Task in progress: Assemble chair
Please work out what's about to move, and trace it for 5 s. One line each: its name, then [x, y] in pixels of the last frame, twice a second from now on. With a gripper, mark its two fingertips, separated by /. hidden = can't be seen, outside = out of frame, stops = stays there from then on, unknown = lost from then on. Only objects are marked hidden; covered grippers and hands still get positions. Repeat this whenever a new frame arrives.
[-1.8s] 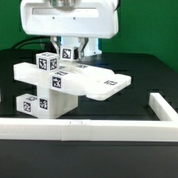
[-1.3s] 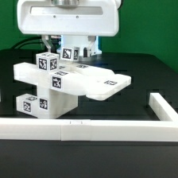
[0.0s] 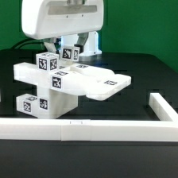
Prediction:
white cube nut with tags: [70, 54] [70, 54] [69, 54] [70, 55] [68, 55] [68, 55] [69, 55] [69, 55] [68, 55] [67, 55] [66, 55]
gripper: [56, 58]/[75, 53] [61, 56]/[69, 54] [60, 56]/[71, 55] [60, 56]/[74, 56] [63, 56]/[76, 56] [65, 56]/[76, 57] [58, 55]/[85, 58] [53, 56]/[84, 56] [54, 57]/[82, 55] [54, 57]/[72, 55] [57, 56]/[69, 55]

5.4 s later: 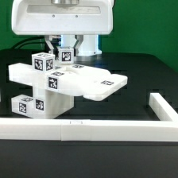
gripper: [57, 56]/[70, 56] [58, 56]/[71, 56] [61, 56]/[71, 57] [58, 56]/[76, 58] [52, 57]/[81, 58] [50, 58]/[80, 57] [50, 57]/[78, 55] [58, 57]/[70, 56] [59, 56]/[73, 56] [60, 56]/[73, 57] [65, 56]/[74, 57]

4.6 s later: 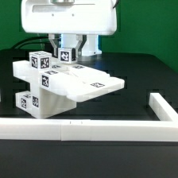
white cube nut with tags: [67, 56] [70, 56] [70, 56] [70, 56] [70, 56] [71, 56] [70, 56] [71, 56] [74, 57] stops
gripper: [62, 56]/[74, 57] [64, 56]/[75, 57] [58, 56]/[84, 57] [56, 58]/[87, 59] [54, 59]/[85, 59] [59, 59]/[80, 59] [63, 59]/[76, 59] [63, 59]/[76, 59] [65, 59]/[78, 60] [63, 56]/[90, 57] [63, 57]/[93, 57]

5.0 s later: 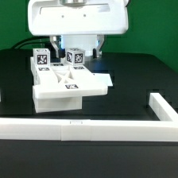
gripper: [63, 57]/[93, 57] [66, 57]/[96, 56] [63, 57]/[94, 56] [61, 59]/[88, 54] [68, 59]/[82, 55] [69, 58]/[81, 56] [68, 57]/[82, 57] [69, 56]/[82, 57] [72, 57]/[81, 58] [65, 58]/[88, 60] [60, 59]/[91, 59]

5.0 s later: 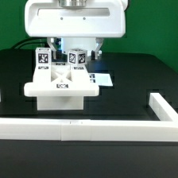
white chair assembly: [61, 82] [61, 82] [61, 82] [60, 82] [59, 82] [58, 81] stops
gripper: [60, 59]/[91, 59] [61, 58]/[92, 57] [66, 59]/[87, 58] [70, 59]/[83, 58] [68, 59]/[82, 59] [70, 58]/[82, 59] [68, 58]/[85, 60] [68, 56]/[96, 58] [65, 58]/[96, 58] [66, 60]/[95, 58] [71, 61]/[88, 59]

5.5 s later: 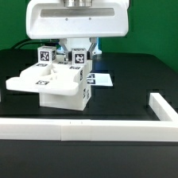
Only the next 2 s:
white cube nut with tags: [79, 57] [78, 58] [79, 60] [79, 60] [79, 61]
white chair assembly: [55, 81] [57, 81] [63, 81] [65, 81] [68, 82]
gripper: [73, 60]/[85, 59] [73, 60]/[85, 60] [75, 62]/[85, 63] [76, 62]/[83, 63] [70, 60]/[85, 61]

